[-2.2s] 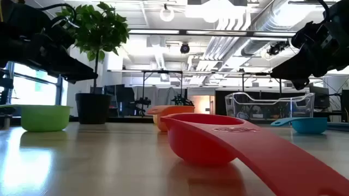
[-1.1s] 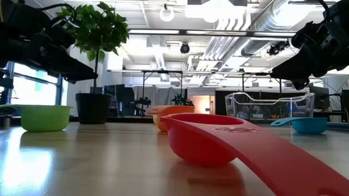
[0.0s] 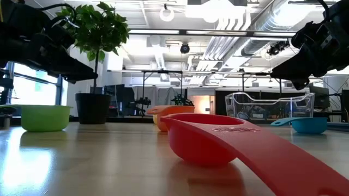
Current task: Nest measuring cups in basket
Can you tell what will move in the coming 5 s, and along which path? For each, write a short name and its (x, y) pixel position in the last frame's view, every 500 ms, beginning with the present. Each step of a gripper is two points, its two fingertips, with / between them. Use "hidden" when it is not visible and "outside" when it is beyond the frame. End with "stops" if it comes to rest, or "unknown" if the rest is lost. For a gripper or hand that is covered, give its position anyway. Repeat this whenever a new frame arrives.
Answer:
robot's right gripper: (272, 73)/(271, 76) (272, 73)/(271, 76) (272, 73)/(271, 76) (272, 73)/(271, 76) (272, 71)/(270, 74) (269, 60)/(267, 64) (265, 5)/(264, 11) outside (199, 16)/(202, 21) (188, 57)/(193, 60) (189, 82)/(194, 84)

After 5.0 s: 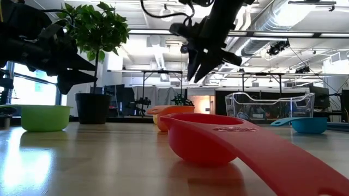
orange measuring cup: (174, 117) (175, 117) (176, 117) (177, 117) (191, 114) (212, 117) stops
robot's left gripper: (98, 80)/(97, 71) (98, 80)/(97, 71) (98, 80)/(97, 71) (98, 80)/(97, 71) (98, 81)/(97, 72) (98, 80)/(97, 71) (98, 80)/(97, 71) (98, 80)/(97, 70) (96, 59)/(95, 46) (74, 55)/(77, 44) (63, 80)/(68, 73)
robot's right gripper: (189, 82)/(194, 84) (189, 97)/(195, 98) (190, 107)/(195, 108) (192, 112)/(196, 113) (205, 115)/(205, 115) (217, 110)/(218, 110) (216, 110)/(217, 110) (217, 109)/(222, 108) (201, 81)/(206, 81) (199, 47)/(203, 48) (203, 36)/(206, 37)

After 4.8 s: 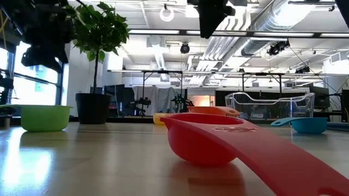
green measuring cup: (43, 117) (43, 117) (43, 117) (43, 117) (50, 117) (83, 102) (122, 71) (144, 54) (155, 41) (161, 31) (167, 21)
robot's left gripper: (63, 73)/(67, 65) (59, 89)/(63, 83) (52, 102)/(55, 100) (45, 112)/(48, 112) (49, 116)/(49, 115) (78, 105)/(78, 105) (119, 73)/(119, 73) (135, 63)/(135, 62) (147, 52)/(147, 51) (154, 43)/(154, 43) (160, 34)/(160, 34)
robot's right gripper: (203, 38)/(206, 38) (206, 39)/(209, 40) (207, 39)/(210, 40) (206, 39)/(210, 40) (206, 39)/(210, 40) (210, 40)/(213, 40) (206, 37)/(210, 39) (192, 20)/(197, 24) outside outside/(179, 2) (163, 6)/(175, 15)

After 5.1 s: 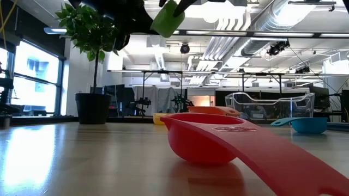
green measuring cup: (168, 19) (171, 16) (171, 14) (185, 8) (204, 2) (210, 20) (215, 39) (219, 49) (222, 53) (212, 72) (206, 89)
robot's left gripper: (161, 32)/(161, 32) (164, 27)/(164, 27) (164, 27)/(165, 24) (166, 20)/(167, 9) (168, 15)/(170, 3) (168, 16)/(170, 4) (168, 17)/(170, 5) (168, 17)/(170, 5) (168, 18)/(170, 7) stops
robot's right gripper: (162, 7)/(175, 16) (163, 12)/(169, 16) (164, 13)/(165, 13) (178, 16)/(179, 16) (211, 7)/(211, 7) (227, 30)/(227, 30) (219, 35)/(219, 35) (227, 41)/(227, 41) (232, 39)/(232, 39) (224, 58)/(224, 58) (219, 77)/(219, 77)

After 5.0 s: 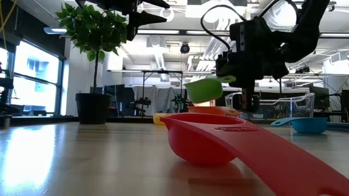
green measuring cup: (206, 89) (209, 97) (209, 100) (208, 102) (210, 102) (211, 104) (211, 110) (212, 114) stops
robot's left gripper: (167, 19)/(170, 8) (167, 20)/(170, 9) (167, 20)/(170, 9) (167, 20)/(170, 9) (167, 20)/(170, 8) (167, 20)/(169, 9) (167, 22)/(169, 12) (164, 19)/(166, 6) (139, 11)/outside (62, 13)/outside outside
robot's right gripper: (219, 77)/(219, 77) (220, 88)/(220, 88) (219, 89)/(219, 93) (220, 87)/(222, 95) (222, 85)/(225, 93) (231, 91)/(235, 98) (235, 84)/(239, 92) (220, 41)/(221, 49) (226, 8)/(225, 16) (225, 12)/(224, 19) (224, 18)/(223, 25)

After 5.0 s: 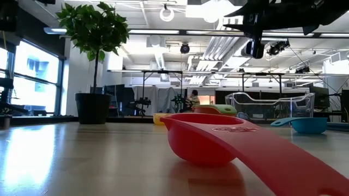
purple measuring cup: hidden hidden hidden hidden (11, 106) (134, 61) (183, 47) (193, 26) (203, 33) (216, 60) (215, 82)
robot's left gripper: outside outside outside outside outside (132, 78)/(132, 78) (169, 55)/(169, 55) (180, 34)/(180, 33) (189, 39)/(189, 39) (202, 66)/(202, 66) (199, 86)/(200, 86)
robot's right gripper: (224, 18)/(223, 25) (227, 33)/(227, 39) (227, 33)/(227, 39) (227, 33)/(227, 40) (228, 36)/(228, 42) (222, 36)/(223, 42) (218, 14)/(218, 20) outside outside (219, 2)/(220, 6) (220, 6)/(221, 10)

